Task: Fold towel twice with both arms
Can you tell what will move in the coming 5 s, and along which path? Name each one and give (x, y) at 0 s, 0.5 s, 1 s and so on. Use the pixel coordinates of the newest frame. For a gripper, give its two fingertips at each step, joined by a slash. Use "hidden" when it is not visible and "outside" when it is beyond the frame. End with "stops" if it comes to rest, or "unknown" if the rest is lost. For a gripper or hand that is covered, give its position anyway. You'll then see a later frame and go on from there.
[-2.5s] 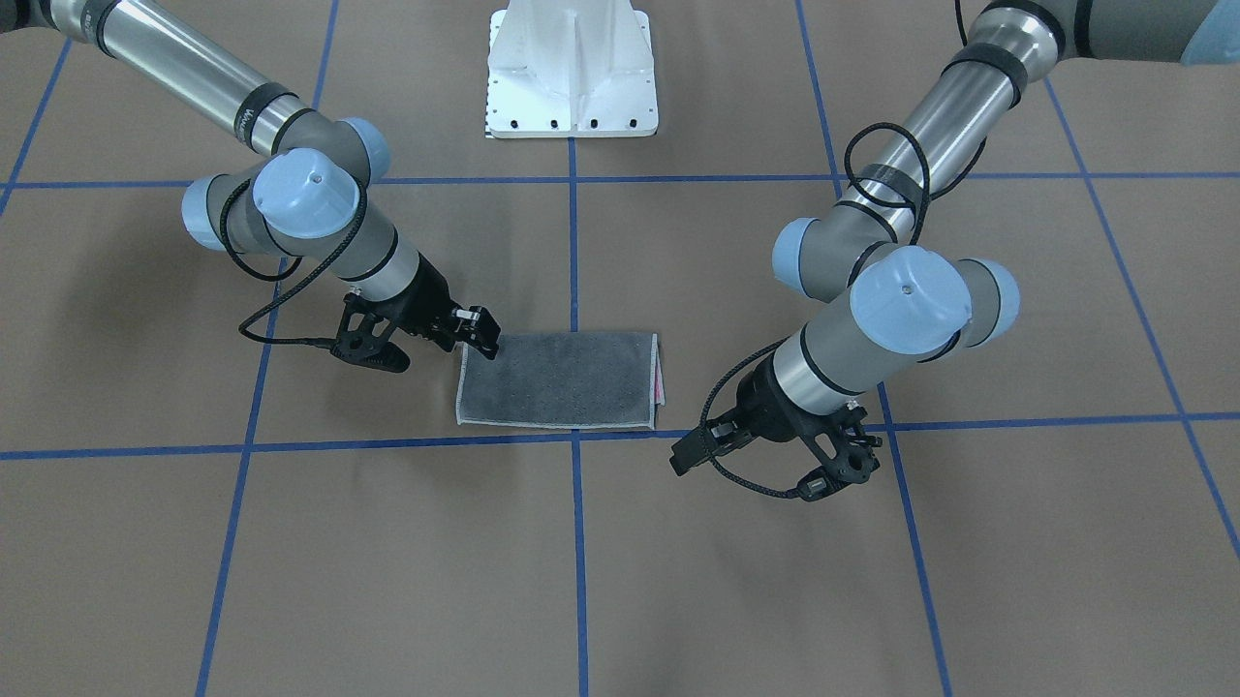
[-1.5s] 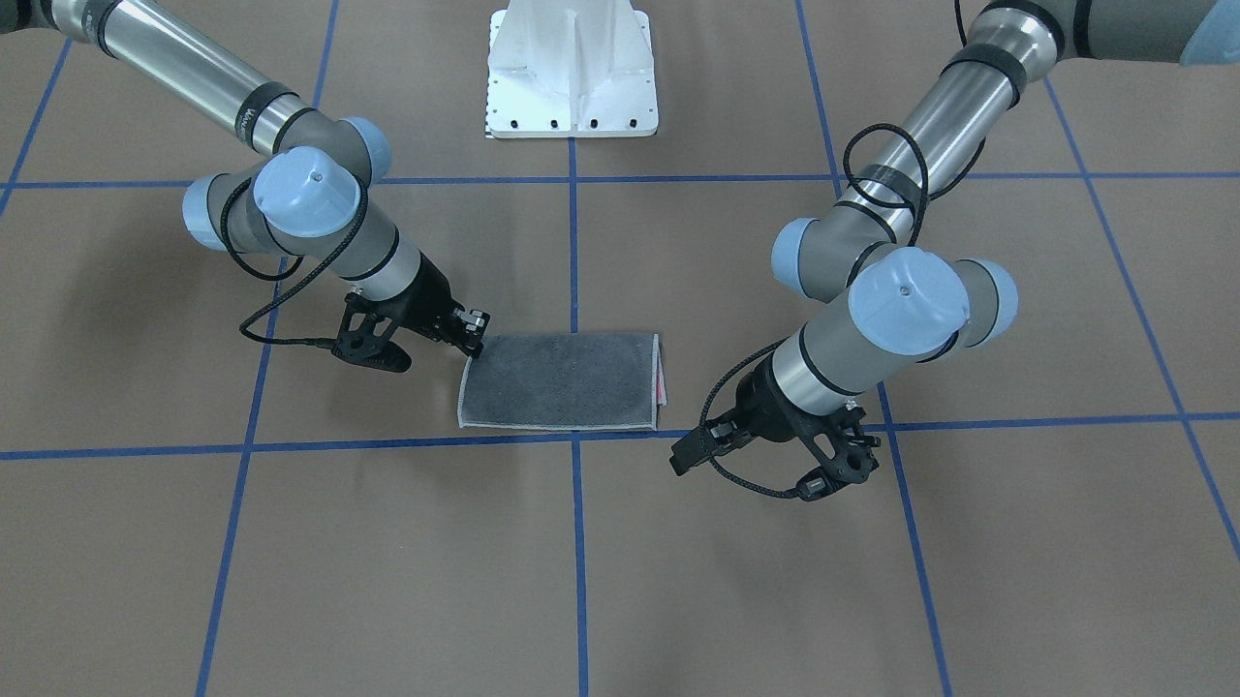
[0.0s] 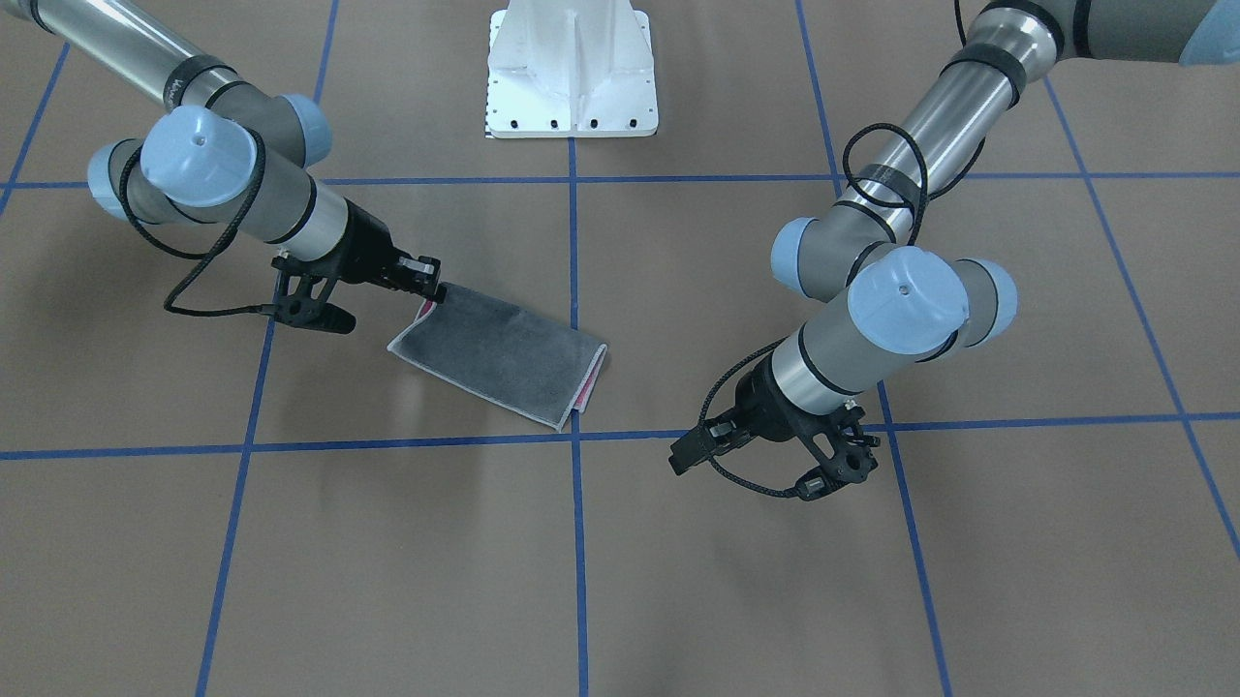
gray and pink towel: (500, 354) (525, 321) (538, 301) (549, 283) (556, 273) stops
robot's left gripper: (731, 443)/(676, 467) (735, 446)/(679, 469) (738, 446)/(683, 469) (739, 446)/(684, 469) (738, 446)/(682, 468) (722, 428)/(667, 450) (688, 317)/(637, 335) (647, 230)/(596, 239) (616, 196)/(566, 202) (606, 196)/(563, 201) (594, 200)/(570, 203)
robot's right gripper: (443, 298)/(442, 298) (514, 228)/(514, 228) (563, 198)/(562, 198) (597, 200)/(580, 201) (610, 222)/(555, 221) (538, 268)/(481, 263) (427, 320)/(371, 315) (348, 343)/(290, 343) (339, 350)/(281, 349) stops

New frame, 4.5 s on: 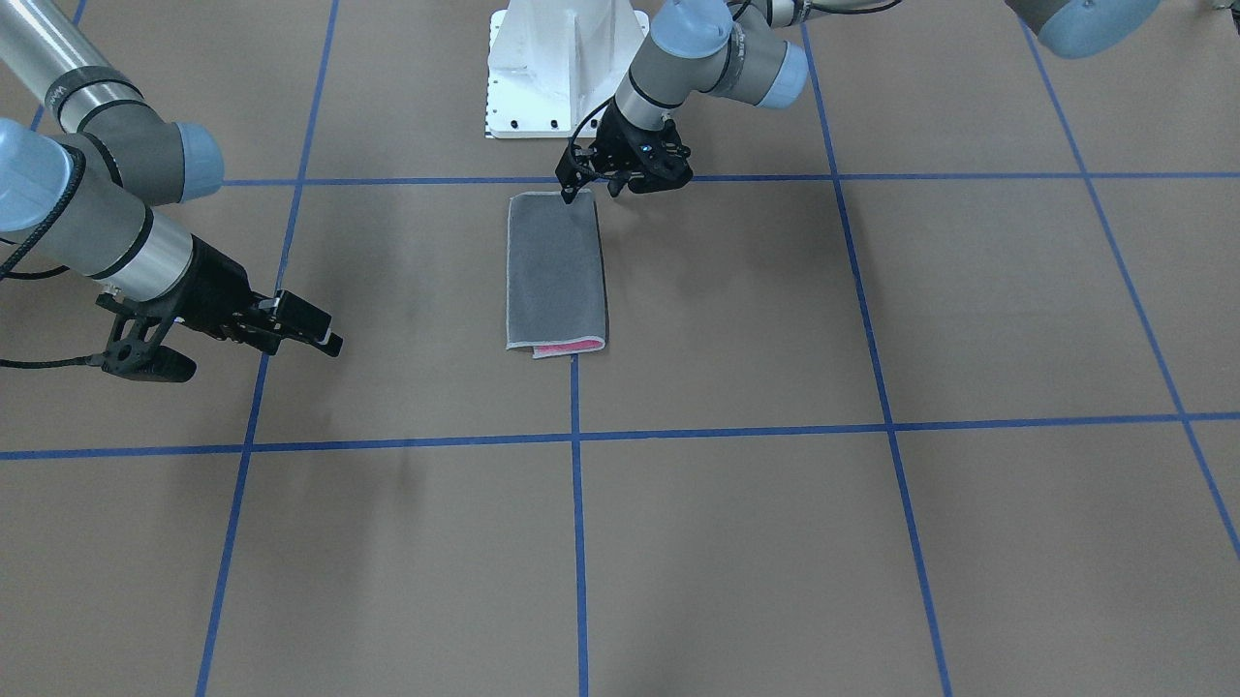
gray and pink towel: (556, 273) (556, 273) (556, 273) (556, 285) (555, 306) (554, 327) (553, 335) (551, 340) (549, 346) (548, 354) (548, 364)
robot's left gripper: (606, 196)/(563, 202) (594, 200)/(570, 203) (579, 199)/(576, 199) (572, 199)/(571, 199) (579, 241)/(578, 241) (558, 286)/(557, 286) (542, 312)/(541, 312) (537, 336)/(536, 336) (537, 348)/(536, 348) (544, 366)/(544, 367) (543, 380)/(542, 381)

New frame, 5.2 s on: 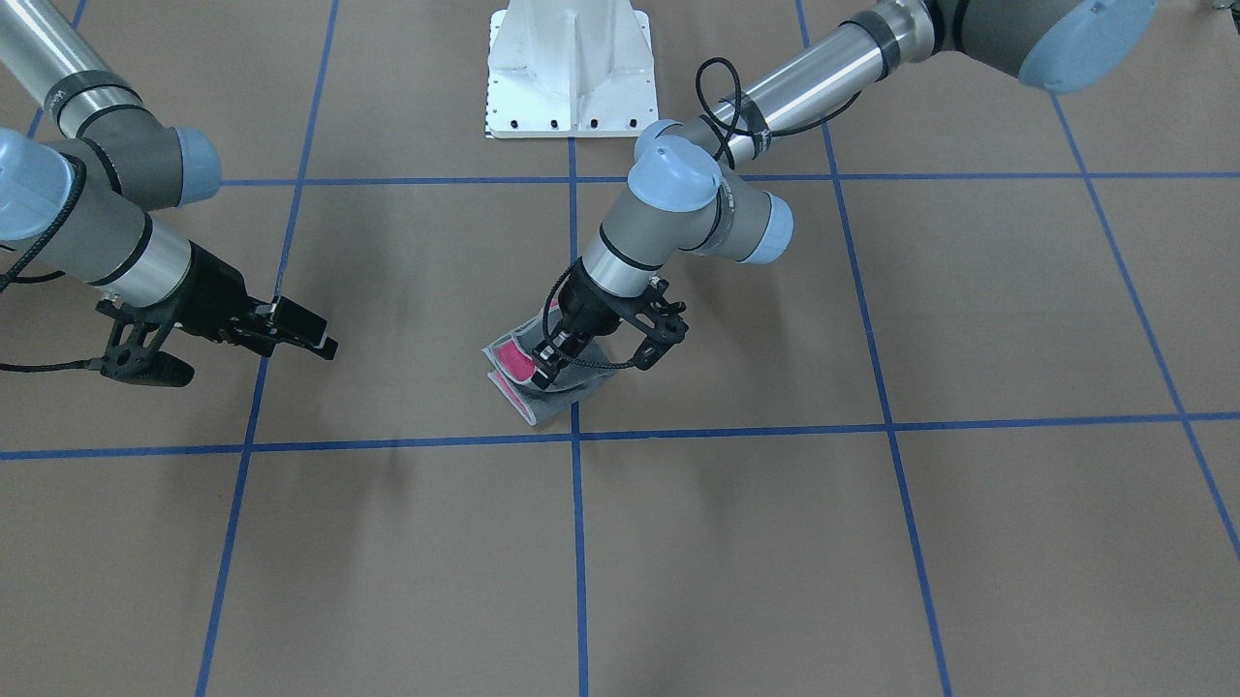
gray and pink towel: (548, 368) (546, 380) (542, 394) (537, 403) stops
robot's left gripper: (538, 386)/(537, 386) (535, 401)/(534, 402) (523, 419)/(522, 420) (517, 431)/(508, 442) (523, 419)/(489, 459) (540, 439)/(505, 484) (637, 456)/(600, 503) (737, 457)/(700, 501) (754, 450)/(718, 494) stops
robot's right gripper: (334, 354)/(276, 352) (334, 357)/(276, 355) (333, 357)/(275, 355) (333, 357)/(276, 354) (337, 355)/(279, 353) (348, 352)/(290, 350) (415, 339)/(357, 339) (485, 349)/(429, 351) (507, 370)/(468, 370) (524, 368)/(485, 368) (527, 367)/(489, 367)

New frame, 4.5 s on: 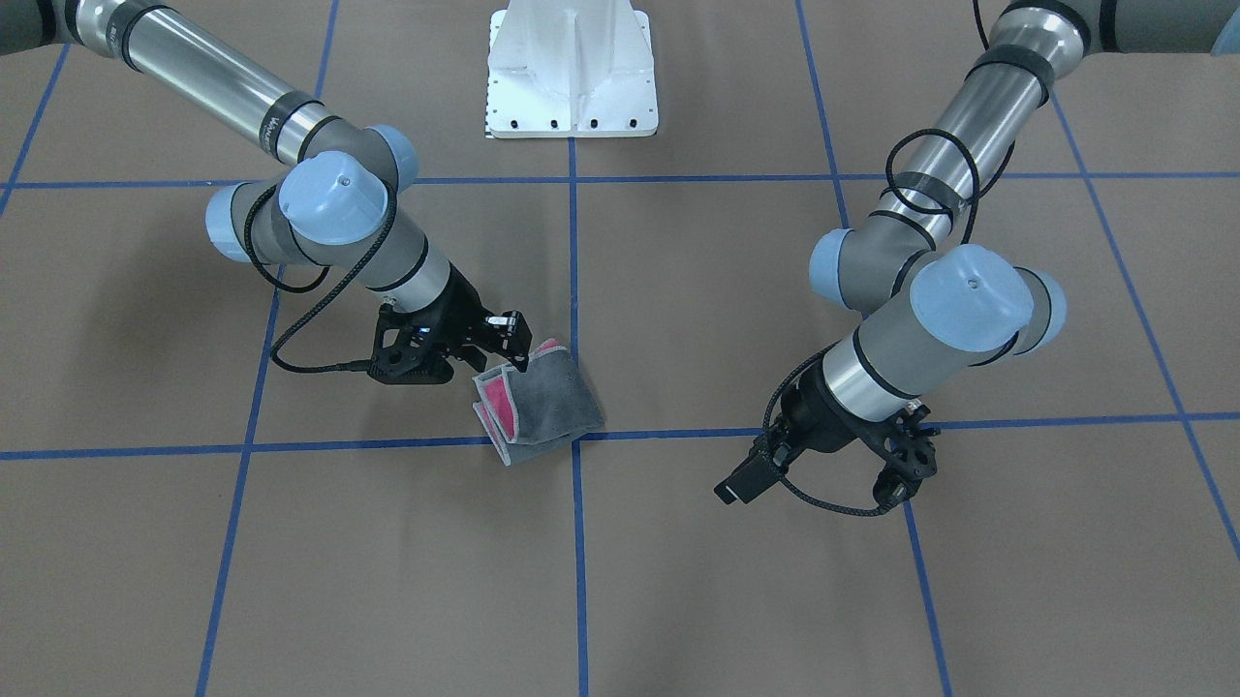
gray and pink towel: (537, 403) (537, 403) (537, 403) (537, 403) (537, 403) (513, 406) (494, 409) stops
robot's left gripper: (757, 451)/(721, 495) (757, 452)/(721, 495) (757, 451)/(721, 495) (757, 451)/(721, 495) (756, 451)/(720, 494) (753, 450)/(717, 494) (751, 450)/(715, 494) (751, 450)/(715, 494) (793, 467)/(753, 505) (1049, 495)/(995, 505) outside
robot's right gripper: (524, 368)/(485, 368) (527, 367)/(489, 367) (528, 371)/(494, 371) (515, 374)/(505, 374) (505, 379)/(504, 379) (477, 388)/(477, 388) (450, 389)/(449, 389) (446, 393)/(425, 394) (366, 416)/(308, 416) (150, 450)/(81, 458) outside

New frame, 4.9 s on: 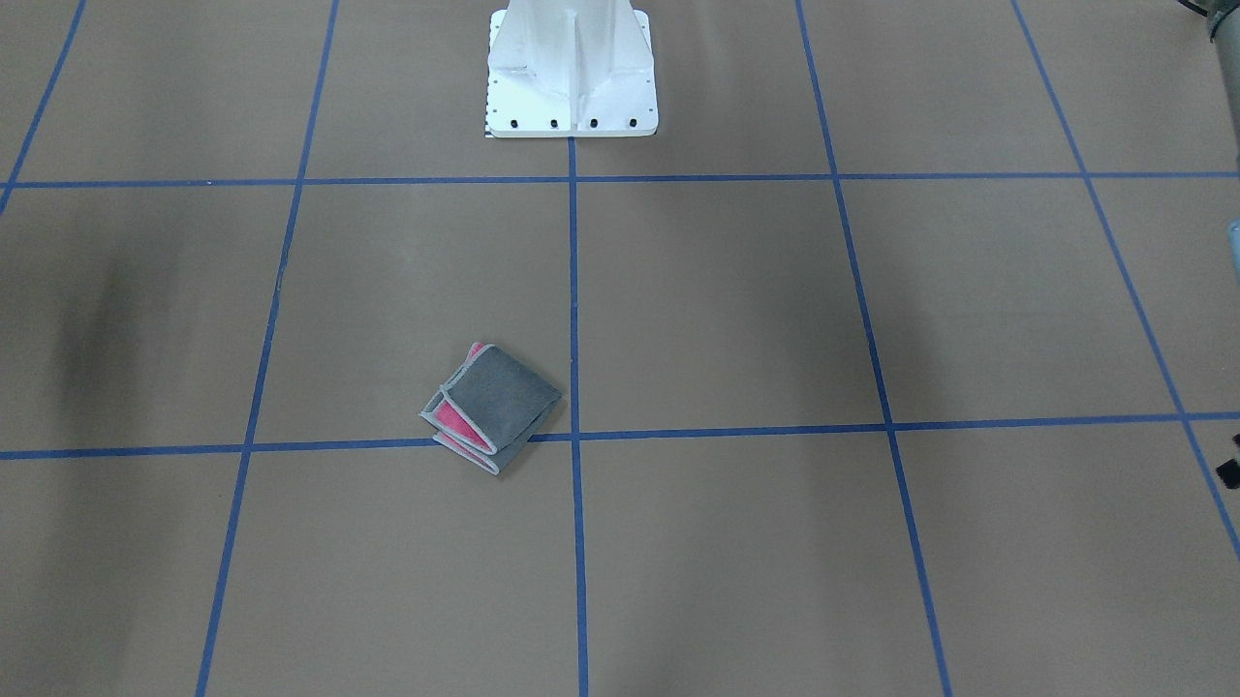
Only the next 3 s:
robot's left gripper: outside/(1219, 480) outside outside outside outside outside outside

